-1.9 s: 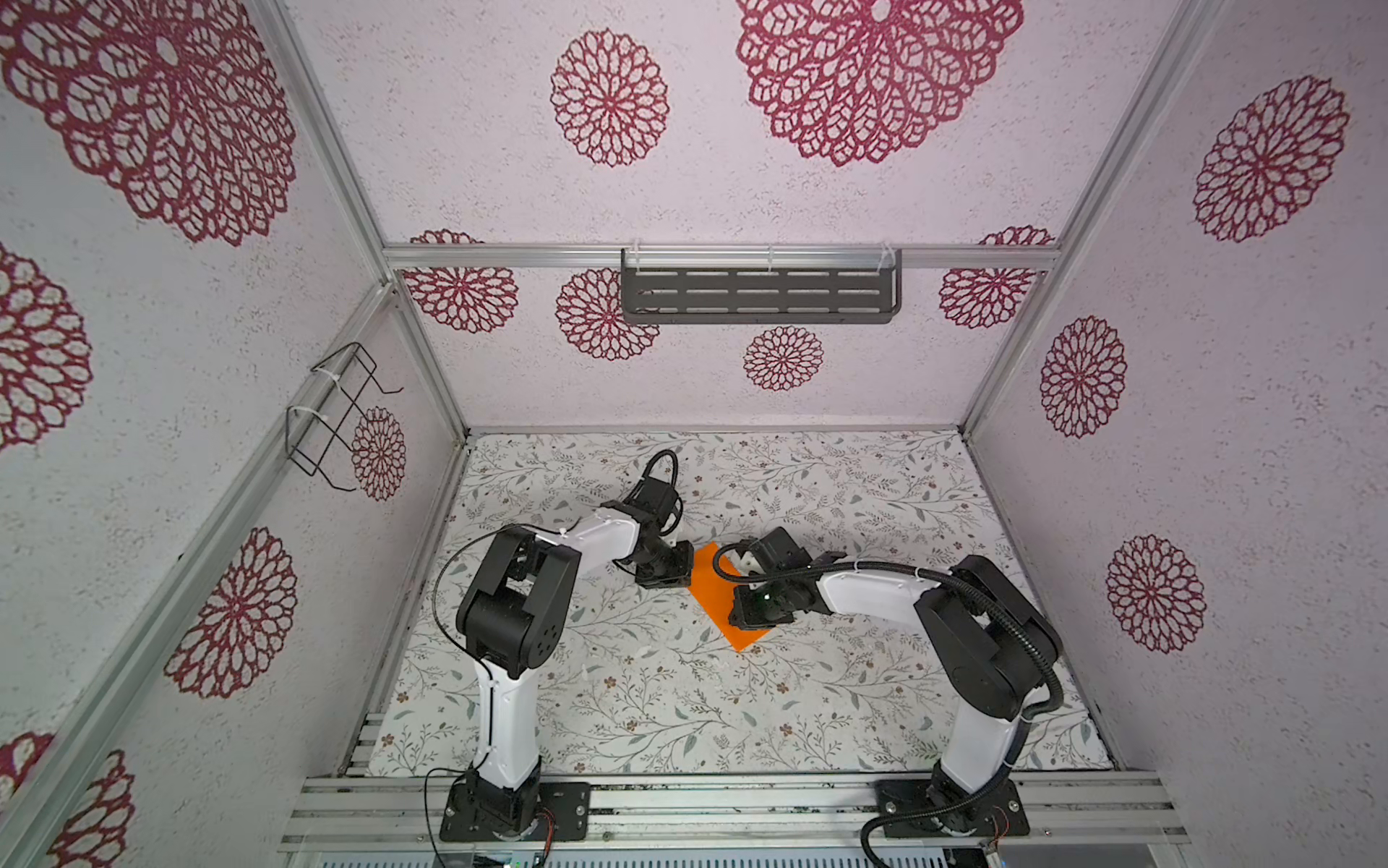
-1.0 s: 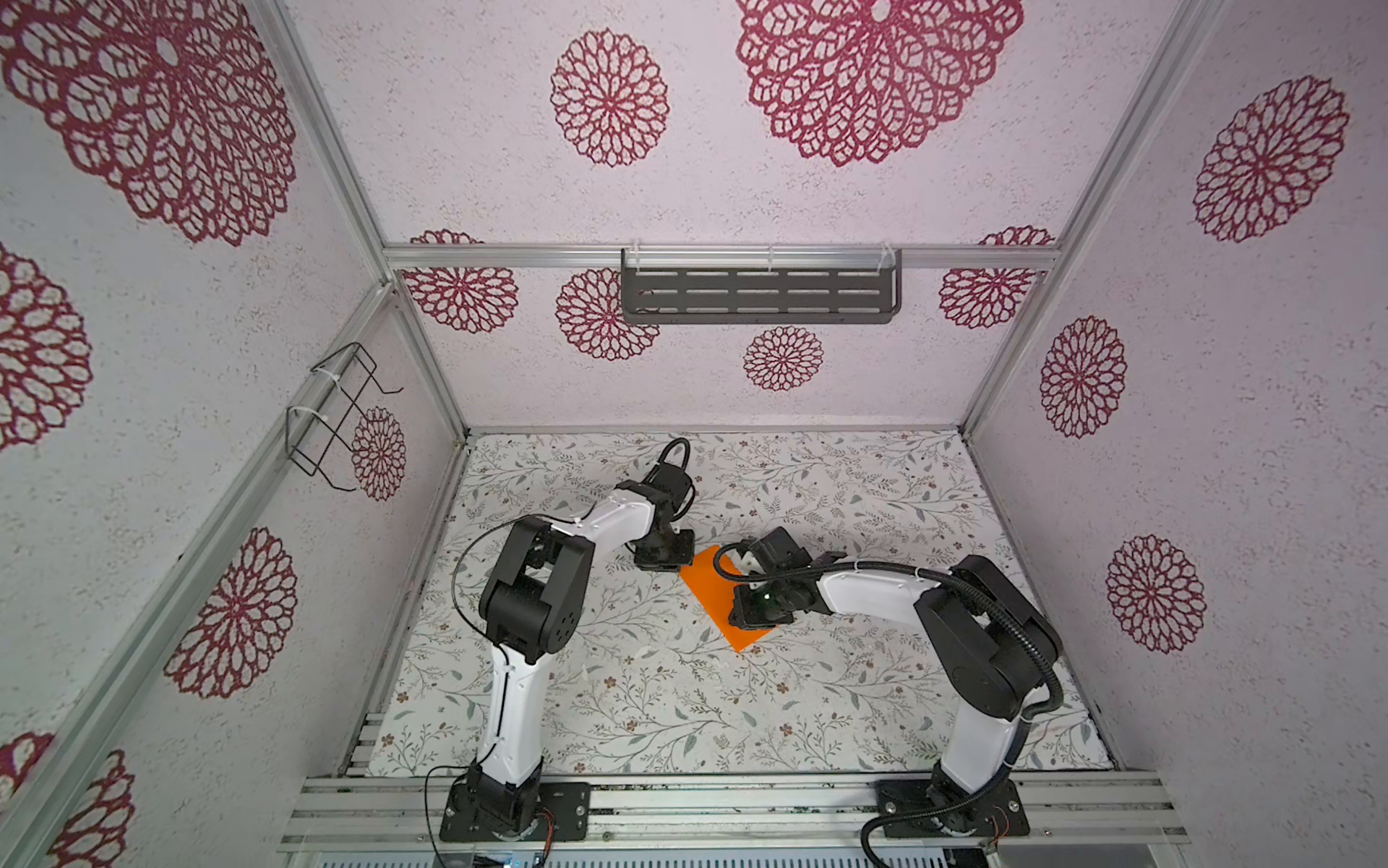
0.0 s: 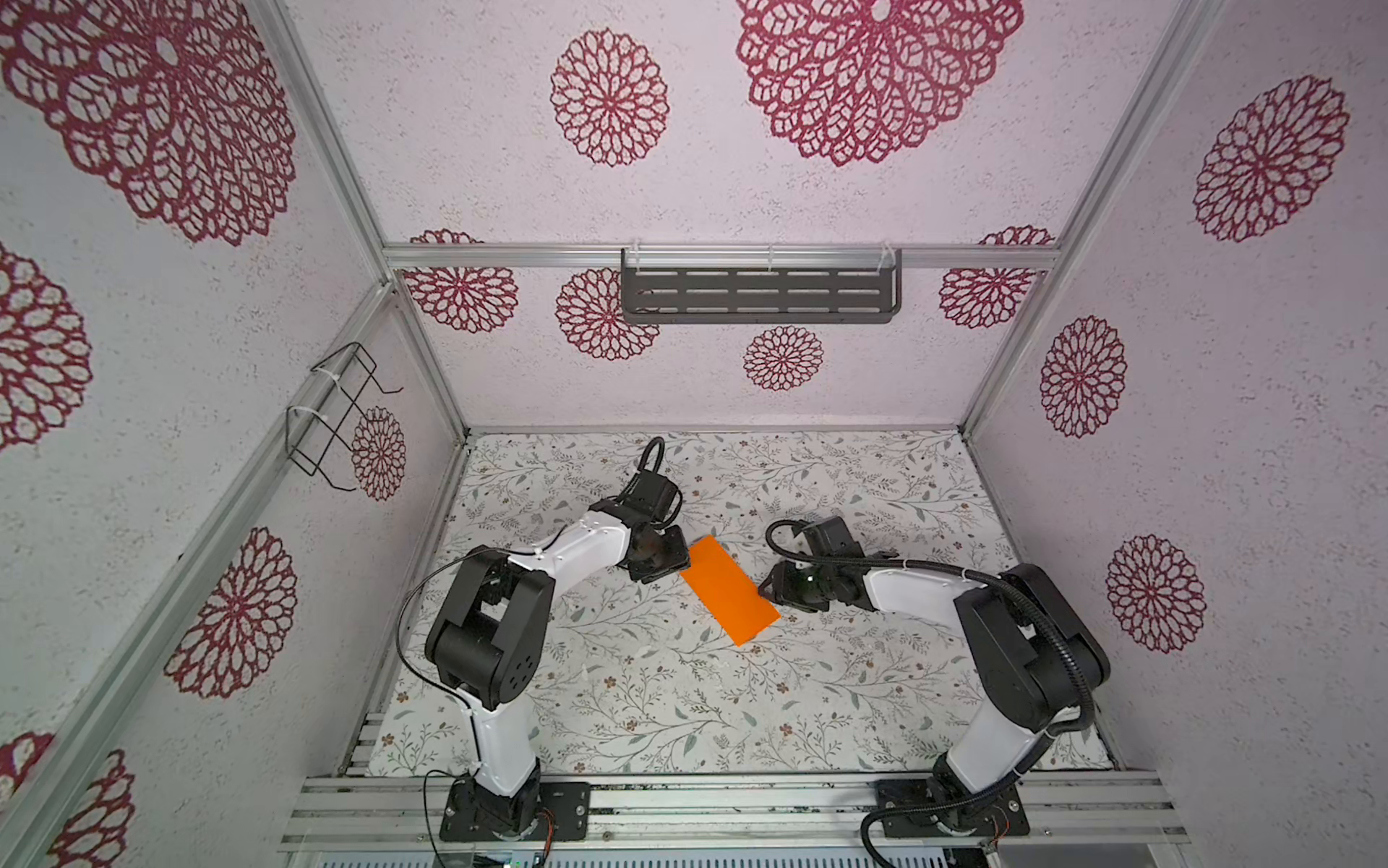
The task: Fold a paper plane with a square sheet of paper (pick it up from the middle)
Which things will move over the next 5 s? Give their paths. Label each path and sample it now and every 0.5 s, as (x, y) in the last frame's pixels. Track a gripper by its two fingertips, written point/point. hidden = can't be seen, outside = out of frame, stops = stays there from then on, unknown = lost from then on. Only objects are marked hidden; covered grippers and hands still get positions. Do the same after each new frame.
robot's left gripper: (666, 571)/(687, 563) (679, 577)/(700, 566) (683, 560)/(701, 551) (692, 563)/(703, 557) (694, 573)/(705, 567) (694, 573)/(705, 566) (695, 564)/(709, 555) (693, 561)/(710, 550) (693, 565)/(710, 554) (684, 575)/(701, 564) (683, 575)/(700, 564)
robot's right gripper: (759, 591)/(777, 596) (747, 610)/(762, 616) (745, 608)/(757, 617) (745, 603)/(757, 613) (744, 605)/(756, 615) (745, 611)/(758, 621) (747, 614)/(761, 624) (743, 614)/(756, 624) (737, 605)/(749, 615) (727, 558)/(740, 567) (718, 554)/(729, 562)

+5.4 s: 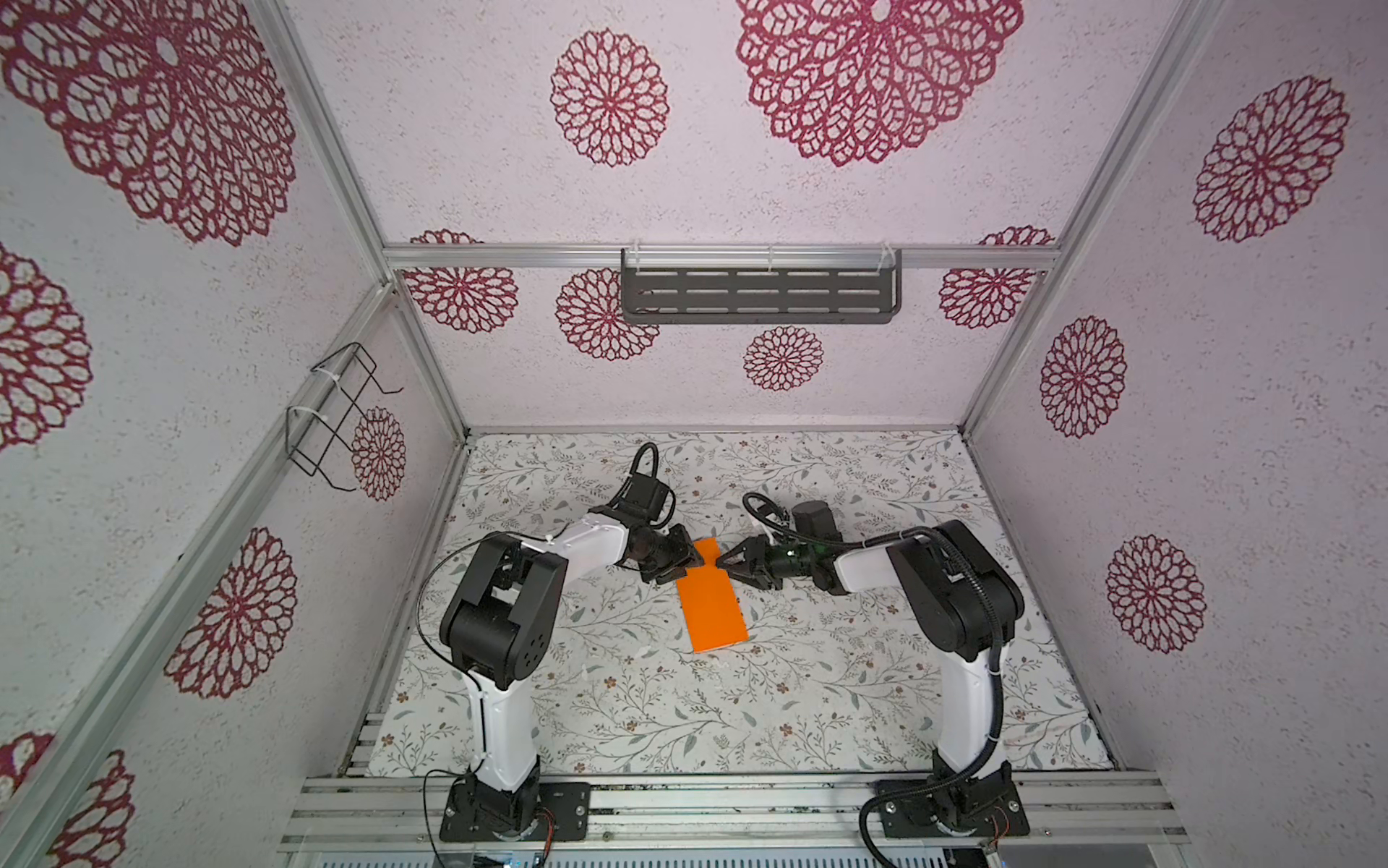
robot's right gripper: (717, 562)/(726, 570) (721, 581)/(728, 589) (725, 616)/(730, 622) (730, 626)/(731, 627) (734, 624)/(735, 625) (736, 622)/(738, 625) (731, 610)/(731, 610) (713, 598)/(714, 598) stops

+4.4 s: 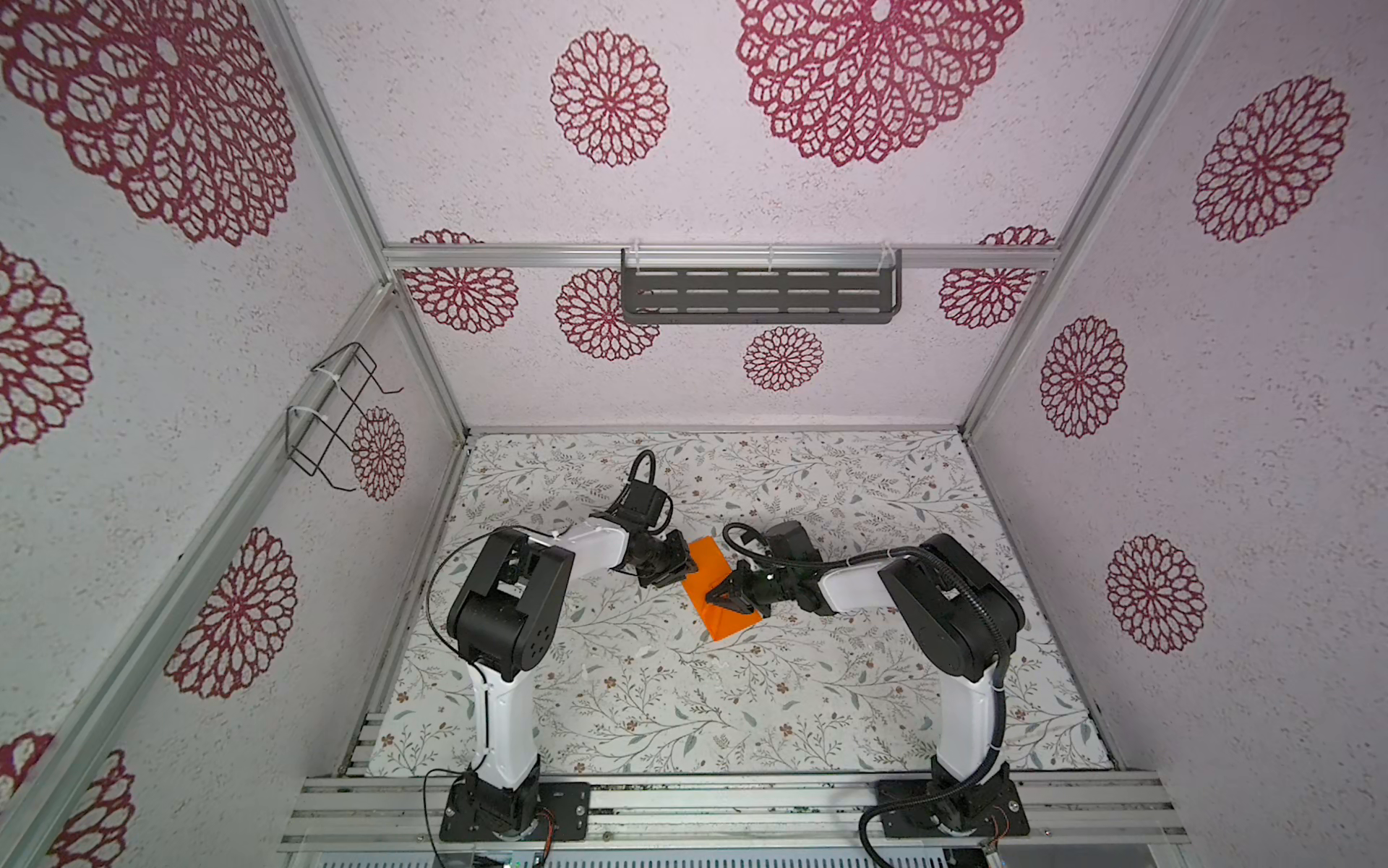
robot's left gripper: (685, 576)/(696, 569) (685, 576)/(697, 569) (685, 576)/(697, 569) (684, 575)/(696, 568) (675, 564)/(687, 556) (695, 578)/(696, 577) (702, 594)/(703, 593) stops
robot's right gripper: (707, 597)/(708, 598) (706, 598)/(707, 599) (706, 599)/(707, 599) (702, 595)/(707, 599) (698, 591)/(707, 598) (706, 599)/(707, 599) (706, 599)/(708, 599) (707, 598)/(708, 599) (712, 608)/(713, 608) (714, 629)/(715, 630) (720, 626)/(721, 627)

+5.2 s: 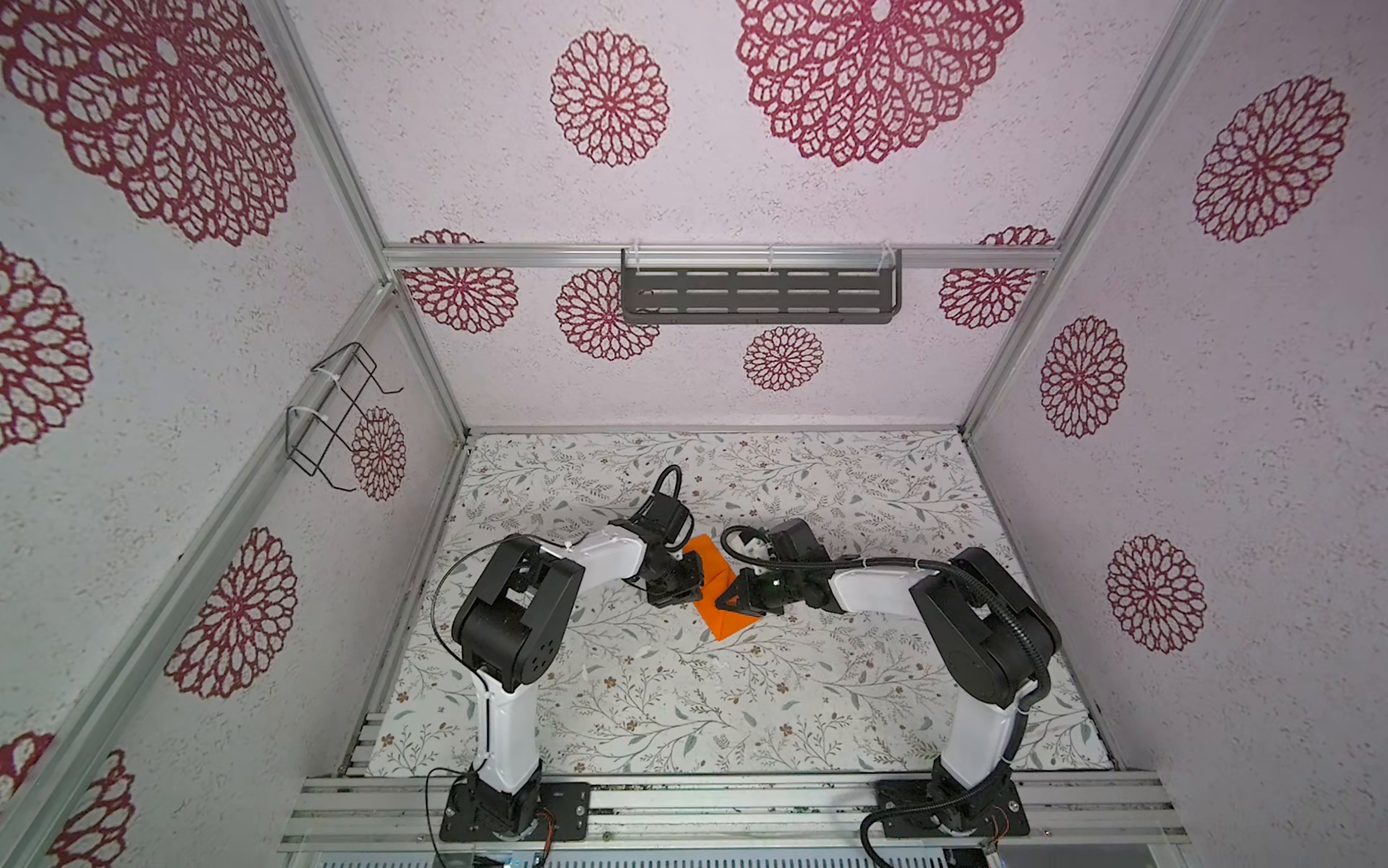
robot's left gripper: (698, 597)/(698, 597) (697, 597)/(698, 597) (697, 597)/(698, 597) (697, 597)/(697, 597) (697, 597)/(697, 597) (696, 597)/(697, 597) (696, 597)/(697, 597) (696, 597)/(697, 597) (696, 597)/(697, 597) (695, 593)/(696, 592) (666, 580)/(683, 572)
robot's right gripper: (716, 605)/(717, 606) (724, 611)/(725, 611) (719, 588)/(720, 588) (731, 593)/(732, 593) (721, 581)/(722, 581) (740, 572)/(741, 573) (727, 575)/(727, 575) (737, 572)/(738, 572) (723, 580)/(724, 580) stops

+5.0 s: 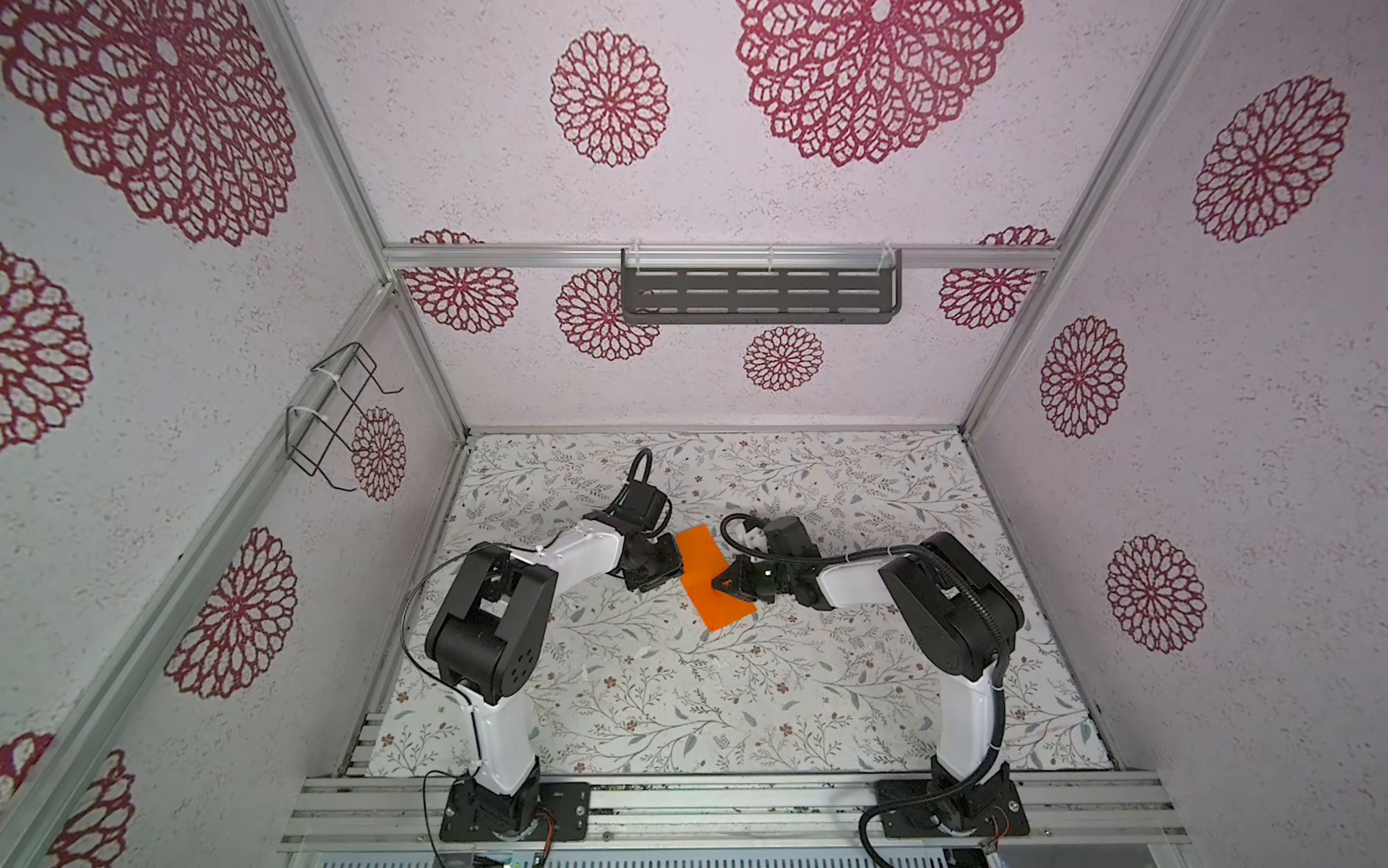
robot's left gripper: (666, 580)/(683, 572) (681, 563)/(695, 556) (687, 556)/(700, 550) (700, 585)/(706, 581) (699, 607)/(700, 607) stops
robot's right gripper: (714, 583)/(714, 583) (713, 583)/(715, 584) (714, 584)/(716, 585) (715, 584)/(716, 585) (715, 584)/(716, 585) (716, 584)/(717, 584) (706, 596)/(706, 596) (720, 593)/(721, 593) (758, 567)/(759, 567) (729, 584)/(730, 585) (729, 580)/(731, 581)

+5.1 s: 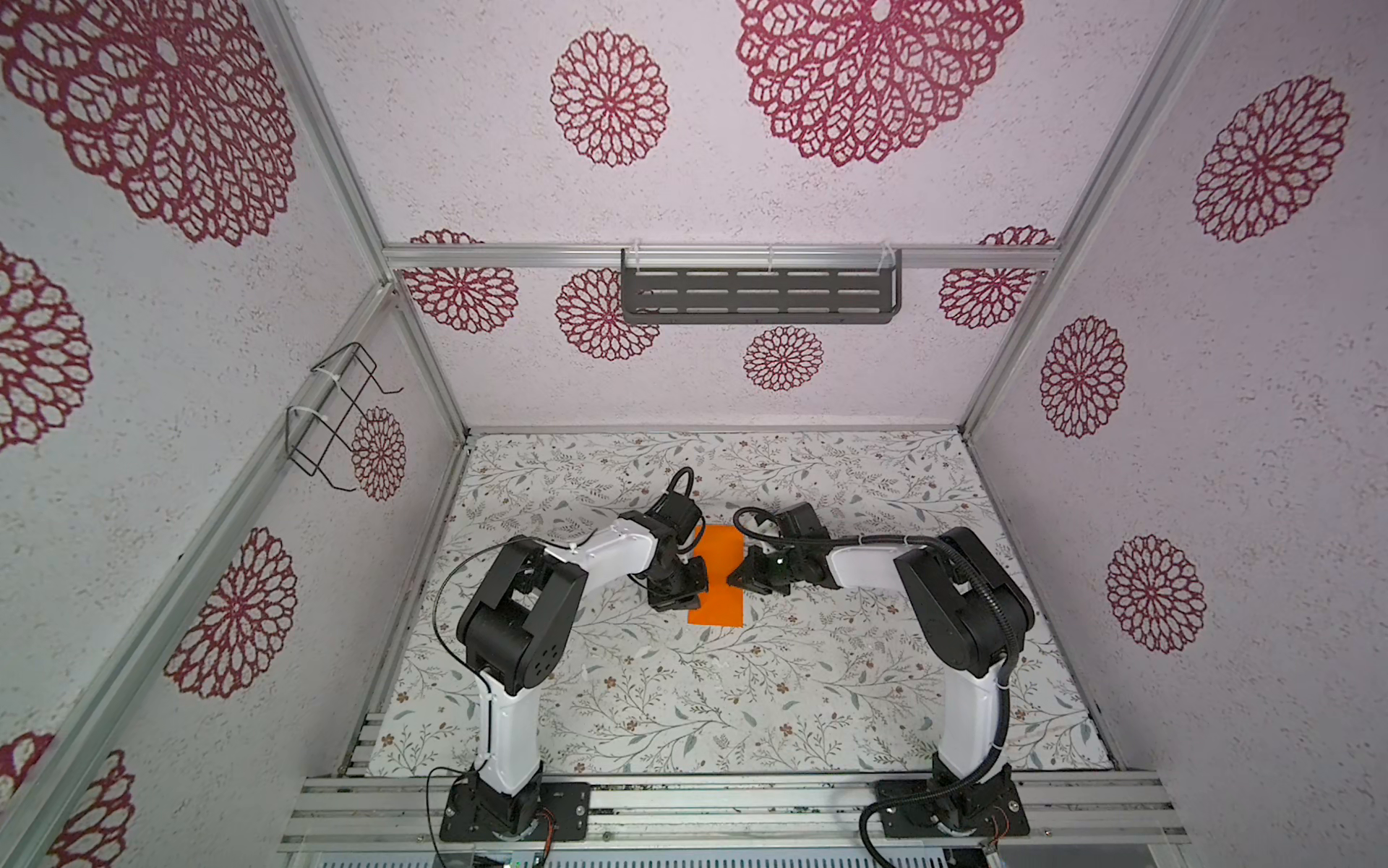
orange folded paper: (718, 575) (718, 575) (720, 575) (721, 575) (722, 575) (722, 573) (722, 572) (719, 551) (714, 515) (719, 519) (724, 525)
robot's left gripper: (699, 606)/(700, 606) (712, 599)/(713, 598) (699, 613)/(699, 613) (684, 619)/(685, 619) (706, 582)/(712, 580) (700, 581)/(703, 580) (700, 582)/(703, 581) (667, 566)/(696, 545) (695, 544)/(716, 513) (704, 531)/(712, 518) (708, 524)/(709, 523)
robot's right gripper: (730, 580)/(731, 581) (730, 581)/(731, 581) (731, 581)/(731, 581) (731, 579)/(733, 580) (736, 574)/(745, 580) (735, 569)/(743, 579) (722, 572)/(727, 577) (724, 543)/(725, 544) (719, 509)/(719, 510) (725, 510)/(726, 510) (727, 515)/(728, 519)

